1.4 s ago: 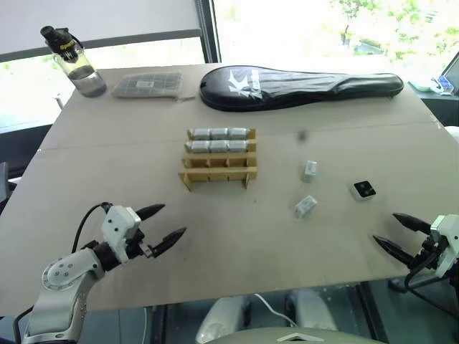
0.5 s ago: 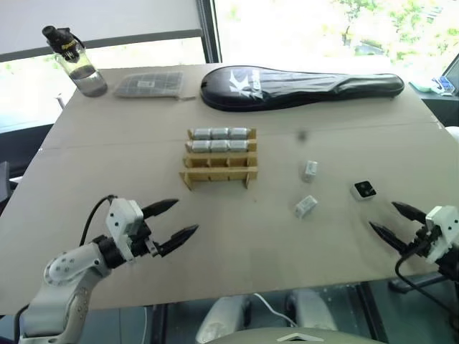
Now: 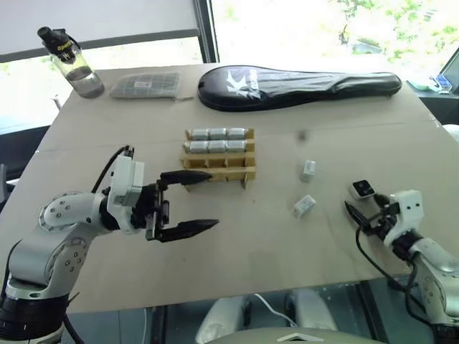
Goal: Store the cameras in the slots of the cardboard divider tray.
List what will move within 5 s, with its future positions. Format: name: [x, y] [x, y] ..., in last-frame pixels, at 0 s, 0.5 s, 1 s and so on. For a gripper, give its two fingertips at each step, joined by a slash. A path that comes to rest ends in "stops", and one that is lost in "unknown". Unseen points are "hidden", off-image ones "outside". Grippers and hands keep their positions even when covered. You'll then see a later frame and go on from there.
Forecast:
small silver camera with black face: [361, 190] [328, 181] [294, 173] [260, 174] [244, 181] [239, 181] [232, 176] [203, 150] [195, 150] [198, 152] [201, 155]
left gripper: [212, 176]/[219, 221] [216, 168]/[226, 206] [221, 161]/[233, 190] [228, 153]/[239, 179] [232, 159]/[242, 184] [236, 166]/[245, 186] [235, 166]/[238, 177] [206, 141]/[211, 152] [197, 141]/[202, 152] [198, 144]/[204, 155] [200, 147]/[207, 159]
right gripper: [370, 192]/[344, 201] [332, 177]/[315, 192] [294, 162]/[286, 184] [255, 160]/[255, 183] [239, 167]/[241, 188] [233, 168]/[237, 189] [241, 163]/[240, 188] [284, 153]/[266, 190] [332, 195]/[321, 232] stops

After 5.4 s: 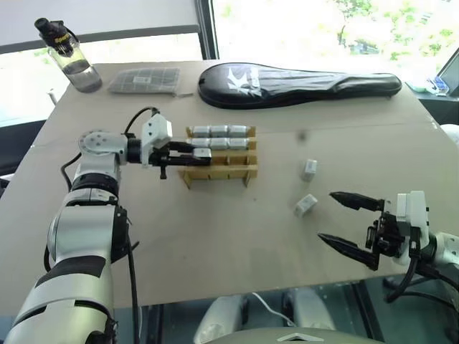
small silver camera with black face: [202, 156] [197, 159] [193, 161] [193, 162] [194, 162] [195, 162] [194, 162] [187, 164] [175, 168] [170, 170] [171, 169]
small silver camera: [306, 205] [304, 204] [302, 204] [302, 204] [303, 204] [303, 204] [278, 180] [227, 144] [195, 144] [188, 160] [190, 166]
left gripper: [201, 148]/[208, 161] [203, 146]/[207, 168] [194, 137]/[199, 165] [178, 173]/[179, 207] [176, 211]/[181, 250] [179, 216]/[187, 259] [172, 207]/[179, 250] [152, 188]/[159, 227] [136, 176]/[146, 213] [132, 175]/[143, 211] [130, 176]/[141, 212]
right gripper: [329, 193]/[317, 234] [328, 190]/[316, 231] [328, 192]/[317, 233] [326, 186]/[322, 226] [310, 177]/[320, 214] [299, 188]/[310, 209] [276, 172]/[281, 184] [228, 138]/[229, 150] [196, 139]/[196, 151] [189, 155]/[190, 166] [189, 158]/[190, 173]

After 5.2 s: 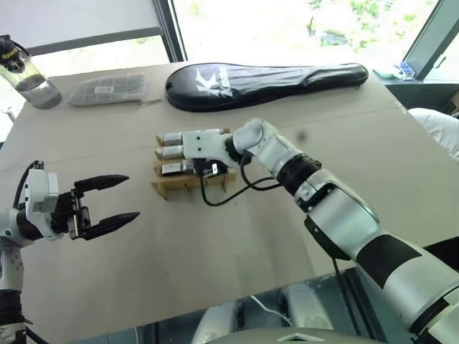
small silver camera with black face: [172, 169] [176, 168] [182, 166] [182, 166] [182, 166] [182, 166] [179, 166] [173, 168] [171, 169] stops
small silver camera: [191, 166] [198, 166] [203, 163] [203, 163] [203, 163] [203, 163] [201, 164] [195, 166] [192, 166] stops
small silver camera: hidden [291, 167] [296, 168] [296, 168] [295, 167] [295, 166] [265, 113] [212, 153] [210, 159] [210, 162] [211, 166]
left gripper: [130, 177]/[141, 213] [133, 174]/[143, 209] [153, 163]/[159, 198] [161, 164]/[166, 198] [161, 163]/[166, 197] [160, 162]/[165, 196] [160, 161]/[165, 196] [143, 170]/[151, 204] [131, 168]/[144, 202] [128, 171]/[141, 206] [125, 173]/[139, 207]
right gripper: [189, 157]/[191, 174] [245, 128]/[240, 156] [292, 138]/[271, 151] [303, 157]/[288, 163] [302, 159]/[289, 163] [301, 161]/[289, 164] [268, 106]/[258, 118] [205, 143]/[212, 161] [205, 150]/[206, 168] [204, 153]/[207, 170] [206, 156]/[212, 178]

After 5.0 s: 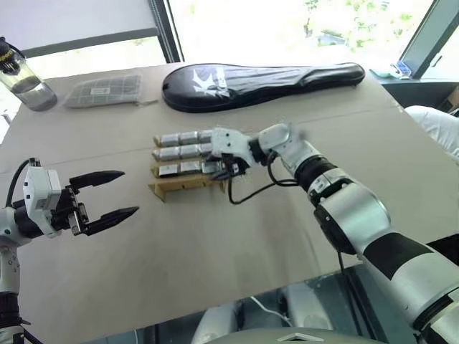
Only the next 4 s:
small silver camera with black face: [169, 171] [166, 171] [166, 171] [166, 171] [166, 171] [166, 171] [166, 171] [170, 170] [193, 163]
small silver camera: [190, 168] [188, 168] [188, 168] [188, 168] [188, 168] [188, 168] [188, 168] [192, 167] [213, 163]
small silver camera: [211, 166] [209, 168] [208, 168] [208, 167] [207, 164] [207, 163] [207, 164] [213, 166] [233, 162]
left gripper: [125, 173]/[139, 207] [128, 167]/[142, 201] [136, 164]/[148, 198] [136, 171]/[148, 204] [134, 172]/[147, 206] [132, 174]/[145, 209] [128, 172]/[142, 206] [133, 176]/[148, 208] [153, 213]/[175, 236]
right gripper: [206, 156]/[212, 178] [204, 123]/[204, 158] [209, 137]/[212, 172] [209, 148]/[212, 173] [211, 151]/[211, 169] [212, 153]/[210, 168] [211, 148]/[210, 167] [230, 140]/[229, 167] [327, 192]/[315, 212]

